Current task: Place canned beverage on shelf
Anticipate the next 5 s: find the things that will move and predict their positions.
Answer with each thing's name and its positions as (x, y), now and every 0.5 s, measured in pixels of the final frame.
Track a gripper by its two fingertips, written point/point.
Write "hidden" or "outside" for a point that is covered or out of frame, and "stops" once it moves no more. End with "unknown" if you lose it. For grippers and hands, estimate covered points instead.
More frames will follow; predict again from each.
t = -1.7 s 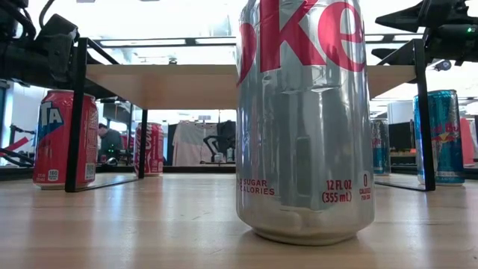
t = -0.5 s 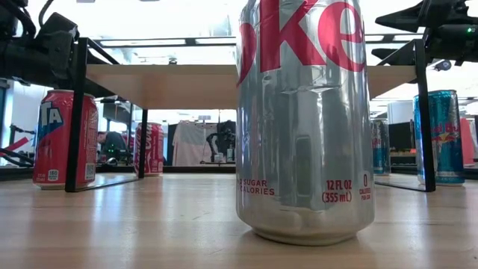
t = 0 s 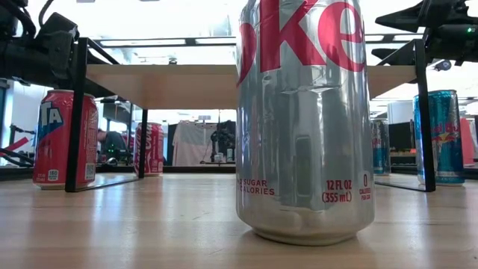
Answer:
robot's left gripper: (126, 88)/(130, 76) (126, 88)/(130, 76) (126, 89)/(130, 76) (126, 83)/(131, 72) (124, 68)/(133, 53) (111, 53)/(128, 38) (94, 43)/(114, 22) (112, 61)/(134, 51) (133, 82)/(154, 72) (145, 109)/(167, 101) (143, 117)/(165, 110)

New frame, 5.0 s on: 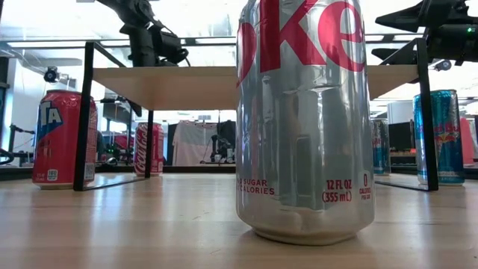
robot's left gripper: (143, 117)/(165, 110) (155, 121)/(177, 114) (153, 121)/(174, 114) (138, 126)/(160, 123) (146, 134)/(168, 128) (137, 128)/(159, 126) (147, 121)/(169, 116) (143, 129)/(165, 127) (142, 135)/(162, 134) (142, 133)/(163, 131) (137, 138)/(157, 135)

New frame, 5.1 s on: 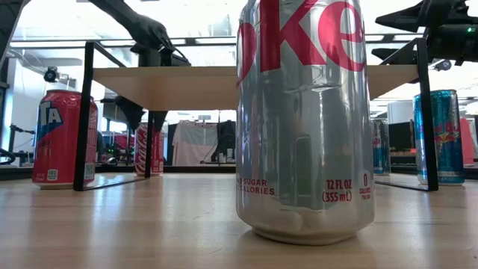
red Coca-Cola can: (149, 149) (152, 149) (158, 148) (161, 149) (164, 149) (156, 147) (113, 136) (70, 125) (27, 116) (15, 115) (11, 118)
robot's left gripper: (138, 136)/(157, 133) (143, 137)/(160, 134) (149, 134)/(166, 131) (155, 134)/(172, 130) (159, 135)/(176, 131) (159, 138)/(175, 135) (128, 122)/(145, 119) (72, 118)/(95, 111) (30, 100)/(59, 91) outside/(36, 82) outside/(33, 76)

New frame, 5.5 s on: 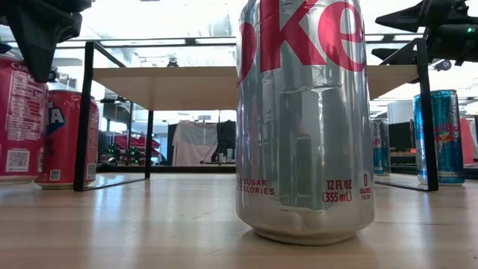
red Coca-Cola can: (7, 120) (6, 129) stops
robot's left gripper: outside/(41, 81) outside/(31, 80) (36, 52)/(72, 25) (140, 37)/(160, 23) (216, 78)/(227, 65) (245, 100)/(254, 92) (257, 113)/(263, 106) (257, 123)/(263, 117) (256, 131)/(260, 127) stops

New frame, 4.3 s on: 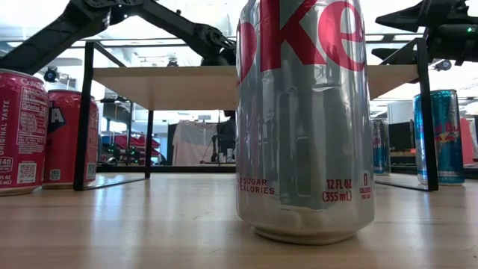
red soda can: hidden hidden (247, 137) (246, 118) (236, 91) (215, 59) (206, 39) (204, 45) (203, 47) stops
robot's left gripper: (255, 134)/(260, 129) (255, 133)/(260, 129) (252, 121)/(257, 116) (254, 93)/(259, 86) (245, 71)/(249, 63) (219, 41)/(223, 29) (213, 26)/(218, 12) (213, 32)/(222, 18) (206, 36)/(215, 20) (201, 38)/(220, 18) (195, 40)/(221, 22)

